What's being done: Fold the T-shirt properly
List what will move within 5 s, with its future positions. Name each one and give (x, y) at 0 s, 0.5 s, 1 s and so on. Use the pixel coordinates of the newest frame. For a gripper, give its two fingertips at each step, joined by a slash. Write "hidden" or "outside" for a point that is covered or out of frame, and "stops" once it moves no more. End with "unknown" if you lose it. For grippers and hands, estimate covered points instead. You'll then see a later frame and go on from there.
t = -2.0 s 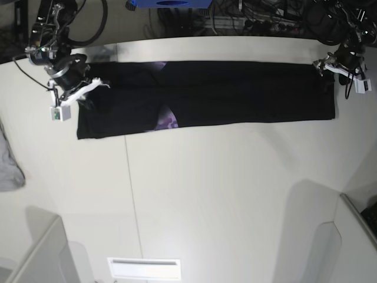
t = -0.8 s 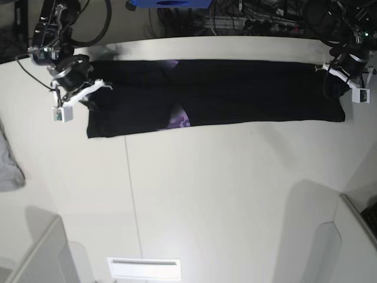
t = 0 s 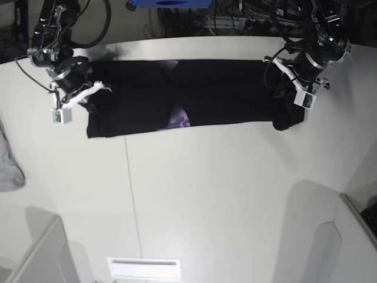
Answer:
black T-shirt with orange and purple print: (190, 95) (184, 95) (181, 95) (179, 95) (177, 95) stops
robot's left gripper: (276, 97)/(273, 96) (242, 92)/(240, 91) (224, 95)/(222, 93) (218, 94)/(215, 93) (207, 95)/(205, 93) (204, 96)/(202, 95) (208, 96)/(199, 91) (186, 92)/(167, 76) (239, 92)/(239, 92) (302, 86)/(301, 86) (282, 91)/(282, 91)
robot's right gripper: (96, 116)/(96, 116) (95, 116)/(95, 116) (95, 116)/(95, 116) (95, 116)/(95, 116) (95, 115)/(95, 115) (95, 115)/(95, 115) (95, 115)/(95, 115) (95, 116)/(95, 116) (84, 120)/(64, 114) (91, 112)/(73, 105) (105, 106)/(86, 101)

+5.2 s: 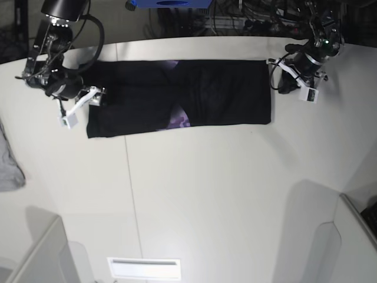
black T-shirt with orange and purple print: (175, 95) (173, 95) (167, 98) (166, 102) (175, 102) (181, 103) (174, 108) (172, 115) (179, 114) (183, 111) (185, 110)
robot's left gripper: (278, 93)/(278, 93) (257, 95)/(257, 95) (238, 97)/(238, 97) (232, 104)/(232, 104) (234, 103)/(234, 103) (234, 102)/(234, 102) (218, 110)/(218, 109) (211, 117)/(211, 117) (212, 115)/(212, 115) (225, 109)/(225, 109) (226, 105)/(226, 105)
robot's right gripper: (111, 105)/(92, 101) (107, 107)/(99, 105) (96, 108)/(94, 108) (101, 123)/(99, 122) (130, 123)/(128, 123) (155, 122)/(153, 122) (147, 138)/(145, 138) (151, 139)/(149, 139) (179, 131)/(177, 131) (187, 120)/(185, 120) (202, 120)/(200, 120)

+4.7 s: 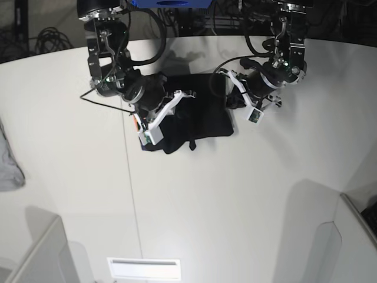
black T-shirt with orange and purple print: (184, 110) (186, 110) (187, 109) (188, 108) (188, 108) (195, 108) (202, 106) (205, 102) stops
robot's left gripper: (226, 107)/(226, 107) (227, 102)/(227, 101) (234, 97)/(234, 96) (275, 76)/(275, 76) (278, 78)/(278, 78) (278, 78)/(278, 78) (280, 79)/(279, 79) (332, 68)/(332, 68) (332, 68)/(332, 68) (326, 71)/(326, 71) (294, 90)/(293, 90)
robot's right gripper: (188, 120)/(185, 120) (198, 117)/(195, 117) (198, 119)/(196, 119) (206, 122)/(189, 121) (213, 126)/(196, 125) (246, 120)/(227, 122) (267, 111)/(247, 115) (207, 135)/(206, 135) (223, 114)/(223, 114) (239, 112)/(239, 112) (236, 121)/(236, 121)

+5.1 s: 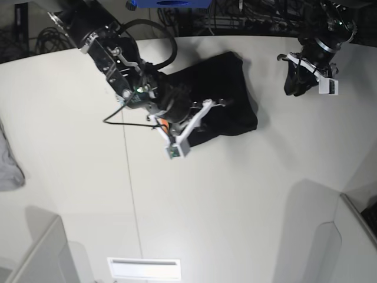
black T-shirt with orange and purple print: (206, 101) (206, 101) (208, 102) (209, 99) (210, 90) (211, 86) (209, 97) (200, 105) (195, 101) (192, 99) (191, 101)
robot's left gripper: (293, 95)/(287, 94) (264, 104)/(239, 97) (247, 102)/(232, 100) (238, 103)/(236, 103) (238, 103)/(236, 101) (234, 110)/(233, 106) (224, 135)/(224, 132) (206, 136)/(206, 132) (195, 132)/(196, 128) (192, 131)/(193, 128) (186, 144)/(191, 127)
robot's right gripper: (210, 131)/(209, 132) (174, 120)/(173, 120) (149, 121)/(148, 121) (124, 118)/(124, 118) (115, 109)/(115, 109) (108, 94)/(108, 94) (114, 88)/(114, 88) (116, 87)/(116, 86) (125, 85)/(125, 85) (133, 80)/(132, 80) (133, 77)/(133, 77)

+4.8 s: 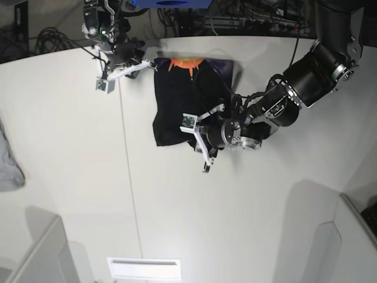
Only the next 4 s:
robot's left gripper: (190, 136)/(192, 127) (178, 152)/(184, 134) (173, 172)/(177, 152) (230, 176)/(229, 175) (279, 119)/(279, 119) (297, 72)/(297, 72) (287, 22)/(287, 22) outside outside
robot's right gripper: (133, 80)/(132, 80) (134, 77)/(133, 77) (134, 77)/(133, 77) (102, 85)/(102, 85) (114, 76)/(113, 76) (104, 38)/(104, 38) outside outside outside

